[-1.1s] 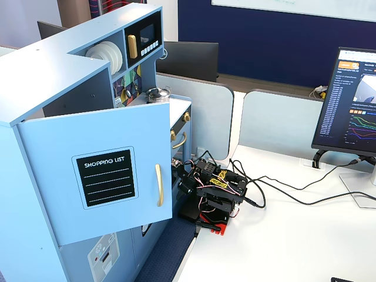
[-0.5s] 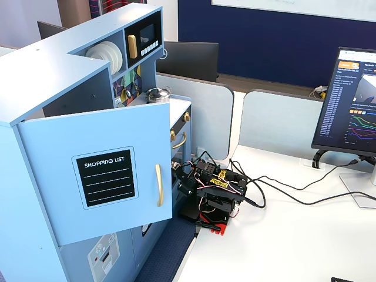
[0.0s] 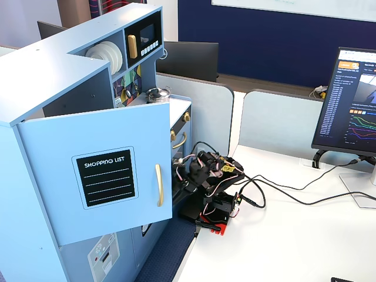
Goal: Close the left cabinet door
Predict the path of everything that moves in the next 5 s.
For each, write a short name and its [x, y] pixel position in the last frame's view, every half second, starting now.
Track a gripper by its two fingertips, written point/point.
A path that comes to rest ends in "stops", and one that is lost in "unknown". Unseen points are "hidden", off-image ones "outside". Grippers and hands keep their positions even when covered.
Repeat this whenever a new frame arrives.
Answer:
light blue cabinet door with shopping list: [103, 170] [103, 170] [103, 170] [103, 170] [102, 169] [88, 156] [81, 152] [76, 151] stops
black robot gripper: [168, 201]/[173, 205] [175, 186]/[184, 190] [189, 189]/[198, 193] [180, 207]/[191, 211] [168, 202]/[177, 206] [131, 182]/[136, 187] [116, 167]/[119, 173] [110, 163]/[112, 169] [146, 182]/[150, 186] [156, 186]/[160, 190] [166, 191]/[169, 194]

